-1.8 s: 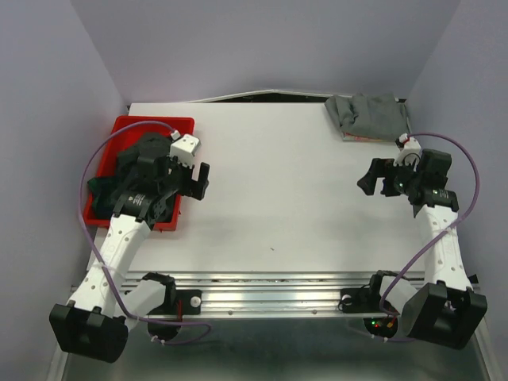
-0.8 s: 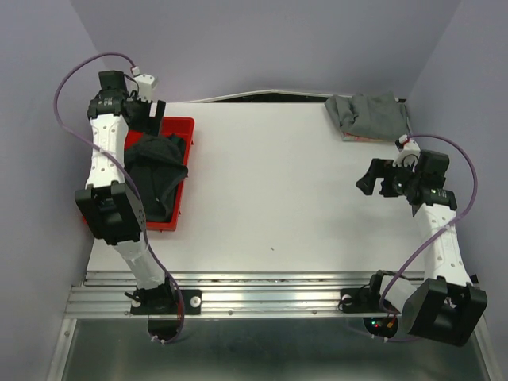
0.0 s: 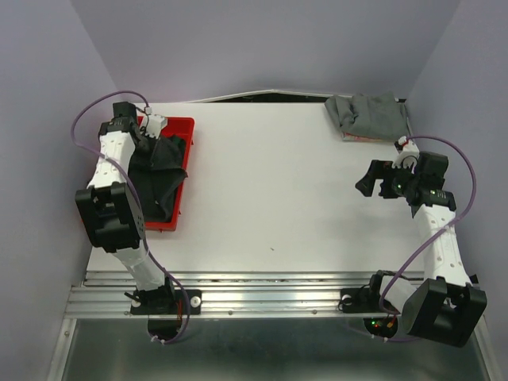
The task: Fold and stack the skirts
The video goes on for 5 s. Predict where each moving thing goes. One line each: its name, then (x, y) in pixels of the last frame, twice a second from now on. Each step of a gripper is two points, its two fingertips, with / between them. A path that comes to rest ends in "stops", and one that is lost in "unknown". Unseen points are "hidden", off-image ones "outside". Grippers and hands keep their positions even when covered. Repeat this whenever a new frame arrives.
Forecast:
dark grey dotted skirt: (152, 176) (165, 146) (233, 131) (271, 187) (267, 215) (262, 198) (260, 195) (260, 195) (260, 194) (258, 190) (256, 187)
robot's left gripper: (150, 166)/(153, 167) (152, 93)/(152, 93) (219, 68)/(219, 68) (250, 131)/(250, 131) (243, 156)/(243, 156) (226, 123)/(242, 135) (285, 197)/(294, 216) (292, 209)/(299, 224) (290, 212)/(295, 223) (289, 200)/(289, 200) (285, 183)/(285, 183)
robot's right gripper: (357, 184)/(380, 184) (356, 182)/(379, 182) (353, 178)/(374, 178) (345, 176)/(361, 174) (342, 185)/(356, 184) (339, 201)/(346, 204) (337, 208)/(344, 216) (337, 209)/(343, 217) (337, 209)/(344, 217) (337, 209)/(342, 215) (307, 209)/(315, 214)

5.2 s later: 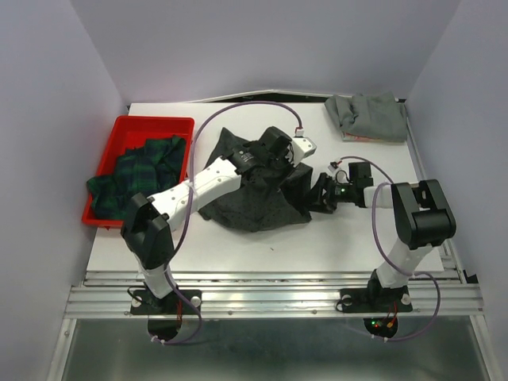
dark grey dotted skirt: (256, 186) (256, 184) (253, 184) (256, 186) (260, 189) (264, 192) (266, 192) (268, 193) (268, 193) (277, 169) (280, 165)
robot's left gripper: (284, 181)/(284, 181) (278, 175)/(278, 175) (277, 173)/(277, 173) (276, 172)/(276, 172) (268, 182)/(268, 182) (250, 201)/(260, 217) (265, 180)/(276, 197) (271, 191)/(281, 205) (271, 197)/(272, 199) (240, 137)/(240, 137) (240, 122)/(240, 122)
robot's right gripper: (300, 203)/(308, 209) (294, 199)/(301, 209) (296, 204)/(306, 216) (301, 210)/(312, 224) (299, 211)/(299, 211) (319, 189)/(319, 189) (317, 191)/(317, 191) (317, 192)/(317, 192) (317, 192)/(317, 192) (334, 174)/(334, 174) (339, 142)/(339, 142)

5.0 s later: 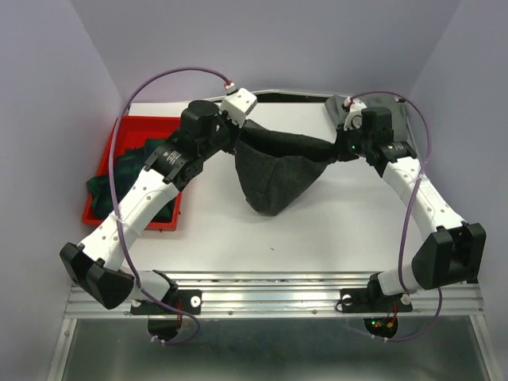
dark grey dotted skirt: (280, 165) (273, 180) (271, 184) (270, 184) (272, 177) (276, 141) (274, 96) (271, 109) (272, 154) (274, 163) (275, 166)
robot's left gripper: (240, 129)/(240, 129) (237, 162)/(237, 162) (238, 166)/(238, 166) (238, 166)/(238, 166) (233, 154)/(233, 154) (223, 103)/(223, 103) (220, 43)/(220, 43) (224, 126)/(224, 126) (229, 188)/(229, 188) (234, 201)/(239, 218) (236, 169)/(239, 172)
robot's right gripper: (335, 150)/(335, 150) (314, 183)/(325, 178) (321, 195)/(327, 186) (321, 194)/(326, 188) (331, 188)/(331, 188) (338, 98)/(338, 98) (346, 30)/(346, 30) (336, 115)/(336, 115) (329, 187)/(332, 184) (323, 195)/(332, 180) (316, 184)/(320, 182)

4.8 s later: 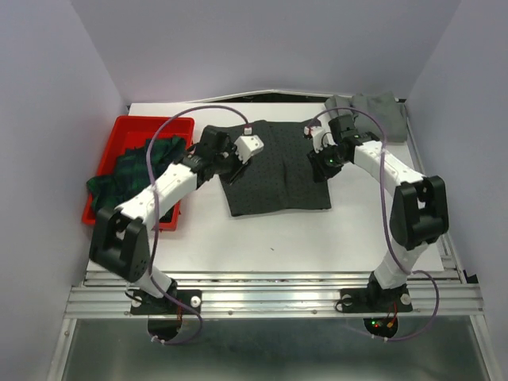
dark grey dotted skirt: (275, 166) (275, 166) (278, 181) (279, 188) (279, 188) (279, 190) (277, 201) stops
robot's left gripper: (239, 169)/(243, 176) (230, 182)/(232, 184) (275, 226)/(275, 230) (271, 189)/(274, 196) (214, 197)/(217, 206) (225, 201)/(227, 208) (242, 235)/(241, 241) (249, 157)/(250, 167) (236, 125)/(241, 131) (240, 136)/(245, 144) (240, 145)/(243, 148)
robot's right gripper: (316, 180)/(320, 177) (321, 182)/(325, 180) (317, 164)/(325, 160) (314, 147)/(325, 140) (312, 217)/(318, 209) (308, 215)/(313, 208) (309, 220)/(313, 212) (305, 190)/(310, 179) (326, 147)/(332, 142) (325, 164)/(330, 159) (326, 168)/(329, 164)

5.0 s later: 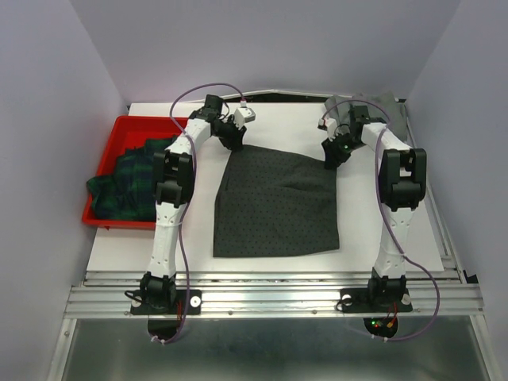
dark grey dotted skirt: (277, 203) (276, 193) (275, 187) (274, 193) (274, 200) (275, 197) (274, 202) (273, 202) (275, 199) (278, 197) (279, 193)
robot's left gripper: (240, 145)/(243, 148) (241, 144)/(241, 144) (234, 118)/(234, 118) (221, 165)/(221, 165) (224, 203)/(224, 203) (225, 176)/(225, 176) (224, 209)/(224, 209) (222, 214)/(224, 224) (229, 194)/(232, 202) (230, 200)/(233, 204) (245, 164)/(249, 169)
robot's right gripper: (326, 168)/(329, 164) (328, 161)/(328, 161) (334, 135)/(334, 135) (322, 187)/(322, 187) (322, 202)/(322, 202) (324, 176)/(324, 176) (326, 207)/(326, 207) (322, 221)/(327, 210) (313, 200)/(316, 194) (316, 223)/(318, 219) (284, 225)/(288, 219)

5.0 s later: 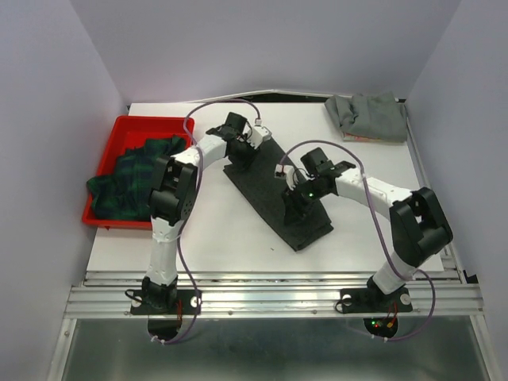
dark grey dotted skirt: (279, 193) (280, 193) (279, 194) (276, 195) (275, 195) (275, 195) (275, 193) (274, 190) (273, 186) (274, 182) (274, 179)
robot's left gripper: (245, 164)/(249, 169) (251, 170)/(257, 174) (249, 172)/(253, 173) (246, 173)/(250, 175) (299, 223)/(301, 225) (301, 227)/(304, 226) (300, 226)/(303, 224) (300, 219)/(302, 217) (300, 215)/(302, 214) (288, 198)/(297, 203) (268, 211)/(274, 225)
robot's right gripper: (284, 225)/(288, 219) (295, 199)/(300, 197) (297, 218)/(300, 220) (281, 180)/(285, 182) (277, 173)/(280, 176) (279, 165)/(284, 170) (281, 179)/(285, 184) (279, 164)/(281, 170) (277, 138)/(282, 143) (288, 133)/(297, 136) (278, 162)/(285, 162)

